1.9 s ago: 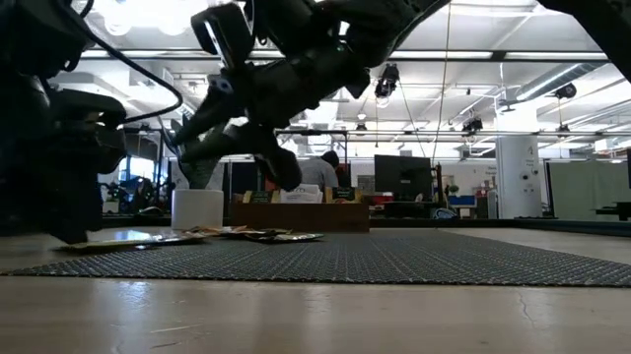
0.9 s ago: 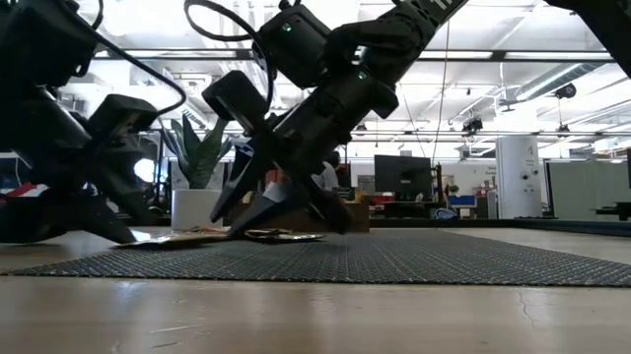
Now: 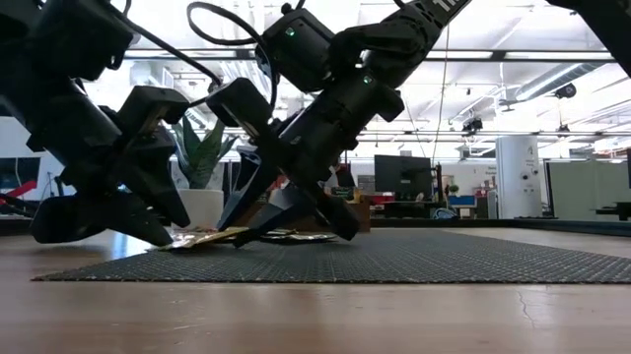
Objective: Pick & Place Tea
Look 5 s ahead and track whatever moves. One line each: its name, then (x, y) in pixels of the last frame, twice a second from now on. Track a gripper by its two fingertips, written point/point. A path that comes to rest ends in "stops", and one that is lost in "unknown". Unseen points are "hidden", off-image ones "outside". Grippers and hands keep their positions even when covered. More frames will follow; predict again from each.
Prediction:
yellow-green tea packet: (199, 238) (207, 213) (266, 120) (298, 57) (290, 39) (287, 31) (288, 33) (268, 61) (244, 84) (254, 93) (286, 82)
robot's left gripper: (168, 247)/(184, 229) (185, 200)/(199, 180) (204, 90)/(211, 69) (238, 69)/(240, 50) (262, 45)/(262, 26) (280, 31)/(280, 13) (279, 35)/(279, 35) (277, 53)/(277, 53) (221, 115)/(221, 114) (238, 85)/(238, 85) (276, 75)/(276, 75)
robot's right gripper: (223, 228)/(235, 238) (227, 191)/(227, 191) (317, 79)/(317, 79) (305, 36)/(305, 36) (301, 24)/(301, 24) (302, 24)/(302, 24) (302, 24)/(302, 24) (299, 24)/(301, 22) (296, 63)/(302, 70) (282, 49)/(285, 56) (288, 55)/(290, 62)

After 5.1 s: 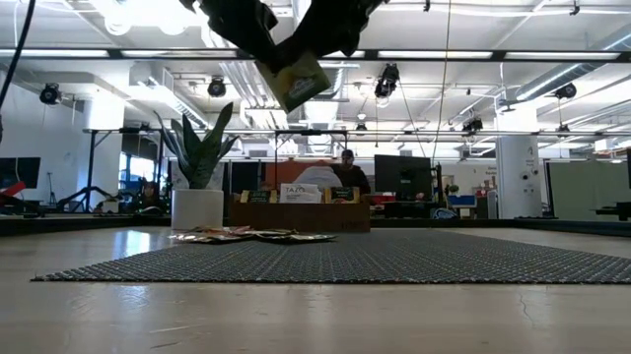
yellow-green tea packet: (293, 77) (288, 81) (267, 87) (265, 117) (258, 166) (258, 182) (257, 184) (255, 189) (255, 190) (260, 194) (261, 193)
robot's left gripper: (280, 69)/(280, 69) (275, 75)/(275, 75) (257, 75)/(257, 75) (205, 69)/(211, 61) (185, 55)/(190, 44) (181, 62)/(188, 52) stops
robot's right gripper: (289, 57)/(292, 64) (292, 63)/(293, 65) (276, 69)/(276, 69) (274, 96)/(274, 96) (262, 152)/(262, 152) (264, 169)/(264, 169) (263, 169)/(263, 169) (258, 171)/(258, 171) (257, 172)/(258, 173) (263, 165)/(267, 168) (270, 168)/(273, 171)

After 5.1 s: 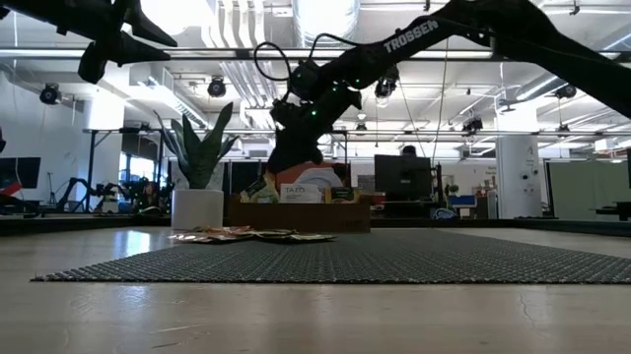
yellow-green tea packet: (261, 193) (261, 199) (259, 195) (255, 199) (256, 180) (256, 161) (252, 128) (230, 50) (212, 36) (216, 40) (227, 48)
robot's left gripper: (178, 65)/(186, 55) (178, 66)/(185, 56) (177, 67)/(185, 58) (177, 68)/(185, 58) (177, 68)/(185, 58) (177, 68)/(185, 58) (179, 98)/(187, 89) (209, 109)/(214, 97) (228, 84)/(231, 70) (228, 74)/(231, 60) (227, 93)/(231, 80)
robot's right gripper: (267, 168)/(271, 171) (265, 179)/(268, 182) (265, 173)/(265, 173) (257, 180)/(257, 180) (245, 166)/(245, 166) (249, 175)/(249, 175) (255, 109)/(255, 109) (234, 29)/(234, 29) (221, 20)/(221, 20) (224, 33)/(224, 33) (238, 33)/(238, 33)

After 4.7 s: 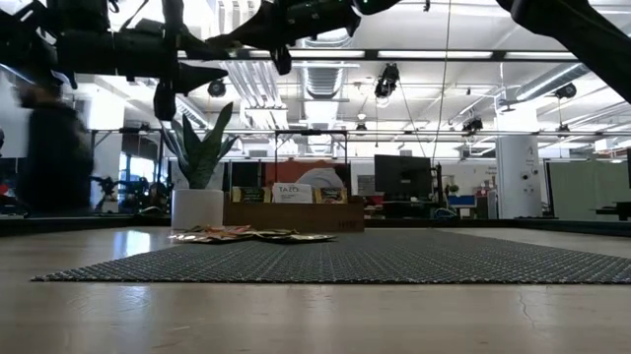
yellow-green tea packet: (219, 44) (232, 50) (243, 110) (246, 141) (249, 172) (251, 191) (251, 192) (250, 200) stops
robot's left gripper: (227, 71)/(230, 57) (224, 106)/(229, 94) (221, 108)/(226, 95) (191, 142)/(197, 130) (190, 141)/(197, 129) (189, 141)/(196, 130) (190, 140)/(197, 129) (190, 139)/(197, 128) (193, 133)/(200, 121) (194, 153)/(201, 142) (205, 188)/(217, 182)
robot's right gripper: (230, 36)/(230, 36) (242, 35)/(242, 35) (252, 108)/(252, 108) (255, 145)/(255, 145) (259, 169)/(259, 169) (261, 170)/(261, 170) (260, 170)/(260, 170) (255, 167)/(258, 172) (257, 128)/(259, 135) (344, 159)/(348, 160) (373, 200)/(378, 201)

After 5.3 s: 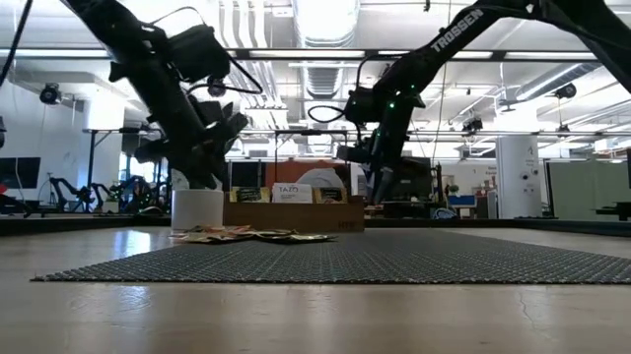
yellow-green tea packet: (249, 203) (256, 203) (263, 203) (274, 200) (279, 204) stops
orange tea packet: (219, 233) (219, 233) (219, 233) (219, 233) (219, 233) (219, 233) (219, 233) (222, 234) (234, 237) (242, 238) (250, 238)
wooden tea box: (294, 216) (301, 216) (308, 216) (319, 210) (320, 216) stops
dark woven placemat: (361, 253) (361, 253) (361, 253) (361, 253) (361, 253) (361, 253) (361, 253) (364, 253) (378, 254) (387, 254) (396, 254)
pile of assorted tea packets: (253, 235) (253, 235) (253, 235) (253, 235) (253, 235) (253, 235) (253, 235) (257, 235) (270, 235) (277, 235) (280, 235)
robot's left gripper: (214, 187)/(226, 184) (207, 198)/(218, 196) (220, 203)/(232, 202) (236, 194)/(247, 193) (222, 180)/(232, 179) (205, 165)/(210, 162) (188, 189)/(187, 180) (181, 232)/(179, 225) (195, 246)/(195, 238) (208, 242)/(207, 233) (227, 242)/(226, 232)
robot's right gripper: (368, 202)/(373, 203) (368, 204)/(373, 205) (365, 207)/(370, 208) (387, 196)/(391, 196) (384, 179)/(388, 180) (376, 174)/(380, 176) (335, 175)/(341, 178) (252, 171)/(264, 185) (254, 205)/(273, 222) (268, 220)/(287, 235) (269, 221)/(285, 233)

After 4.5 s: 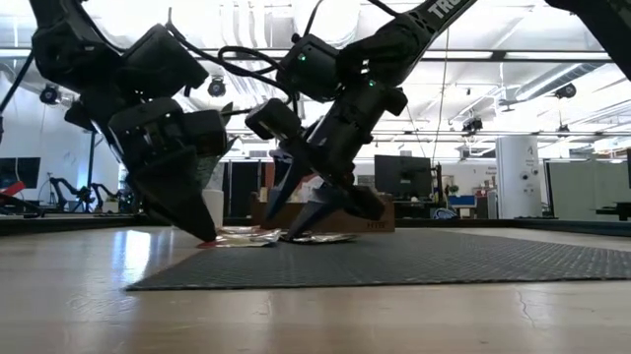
orange tea packet: (242, 238) (250, 238) (258, 238) (264, 221) (281, 188) (333, 141) (359, 162) (361, 181) (363, 200) stops
dark woven placemat: (387, 254) (396, 254) (405, 254) stops
robot's left gripper: (208, 242)/(207, 233) (227, 242)/(226, 232) (228, 241)/(228, 232) (230, 240)/(231, 230) (270, 197)/(273, 184) (274, 178)/(277, 166) (260, 161)/(265, 146) stops
robot's right gripper: (268, 220)/(287, 235) (269, 221)/(285, 233) (282, 227)/(294, 237) (280, 225)/(284, 228) (288, 171)/(288, 171) (332, 114)/(332, 114) (361, 152)/(361, 152) (372, 180)/(372, 180) (360, 187)/(360, 187) stops

